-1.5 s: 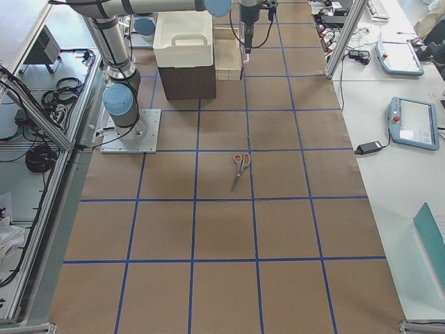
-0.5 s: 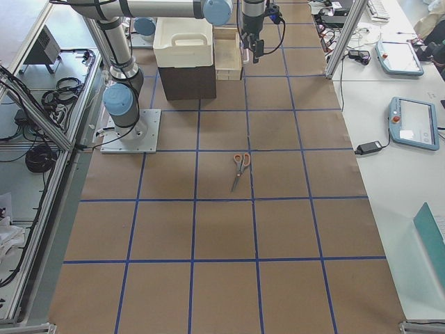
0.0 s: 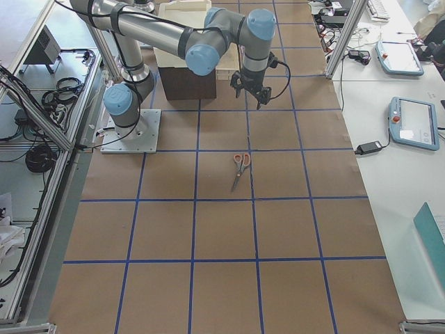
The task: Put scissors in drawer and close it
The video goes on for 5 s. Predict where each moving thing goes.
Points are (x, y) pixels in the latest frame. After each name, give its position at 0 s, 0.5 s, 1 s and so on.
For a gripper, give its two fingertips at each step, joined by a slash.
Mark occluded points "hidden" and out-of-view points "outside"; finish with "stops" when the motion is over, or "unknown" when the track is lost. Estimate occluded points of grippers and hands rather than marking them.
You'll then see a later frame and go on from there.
orange-handled scissors: (240, 170) (240, 170) (240, 170) (240, 170) (240, 170) (240, 170) (239, 170) (238, 169) (238, 169) (247, 161) (255, 154)
robot's right gripper: (239, 97)/(258, 108) (234, 144)/(255, 151) (236, 161)/(255, 166) (234, 164)/(253, 169) (233, 165)/(251, 171) (233, 166)/(250, 171) (232, 166)/(248, 171) (231, 166)/(246, 171) (234, 170)/(242, 173) (234, 171)/(240, 173) (247, 167)/(253, 168)

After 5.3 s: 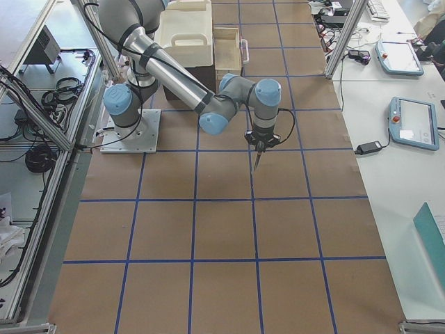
orange-handled scissors: (260, 150) (260, 106) (259, 63) (250, 45) (240, 36) (237, 39) (234, 43) (233, 45) (232, 47) stops
robot's right gripper: (257, 149)/(264, 150) (262, 101)/(269, 102) (259, 62)/(265, 63) (247, 43)/(253, 44) (238, 38)/(244, 39) (235, 42)/(240, 43) (232, 43)/(237, 44) (230, 46)/(235, 47) (230, 46)/(235, 47) (228, 45)/(234, 45) (225, 48)/(231, 49)

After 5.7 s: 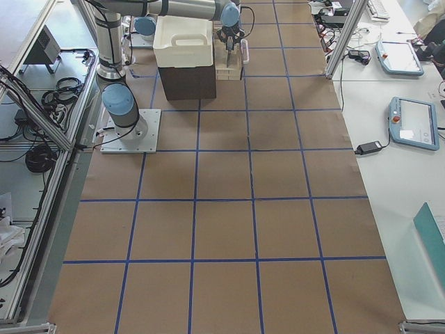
robot's left gripper: outside outside outside outside outside outside outside outside outside outside/(259, 5) (260, 17)/(263, 26)
robot's right gripper: (227, 49)/(232, 49) (227, 50)/(232, 51) (227, 53)/(232, 53) (226, 53)/(232, 54) (226, 54)/(232, 55) (222, 51)/(237, 53) (222, 46)/(239, 47) (226, 37)/(244, 39) (237, 33)/(256, 36) (239, 32)/(254, 40) (247, 41)/(255, 54)

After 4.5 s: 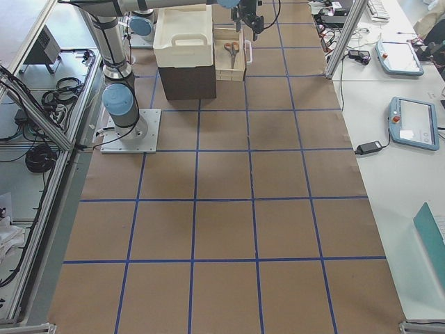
orange-handled scissors: (232, 53) (232, 53) (232, 53) (232, 53) (231, 53) (231, 53) (227, 52) (222, 52) (217, 52) hidden hidden
wooden drawer with white handle: (231, 54) (231, 54) (231, 54) (230, 54) (230, 54) (230, 54) (226, 54) (221, 53) (215, 53) (210, 53) (207, 53)
robot's left gripper: outside/(259, 5) (260, 17)/(263, 26) (258, 37)/(263, 47) (254, 44)/(259, 55) (250, 44)/(254, 55) (246, 41)/(250, 53) (243, 40)/(247, 52) (237, 37)/(240, 49) (231, 37)/(234, 49) (225, 36)/(228, 49) (221, 35)/(224, 48)
robot's right gripper: (239, 32)/(254, 40) (248, 41)/(255, 54) (245, 45)/(247, 59) (243, 41)/(242, 55) (241, 43)/(240, 57) stops

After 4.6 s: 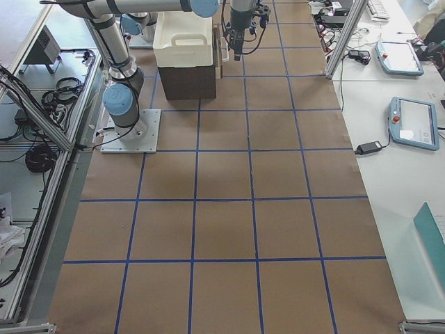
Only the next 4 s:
robot's left gripper: (224, 36)/(226, 48) (221, 35)/(223, 48) (221, 35)/(223, 48) (220, 33)/(222, 47) (232, 30)/(234, 42) (252, 13)/(255, 23) outside outside outside
robot's right gripper: (239, 46)/(237, 60) (239, 45)/(237, 59) (239, 45)/(237, 59) (238, 45)/(237, 59) (238, 45)/(237, 59) (238, 45)/(237, 59) (238, 43)/(237, 58) (239, 41)/(238, 55) (241, 37)/(241, 51)

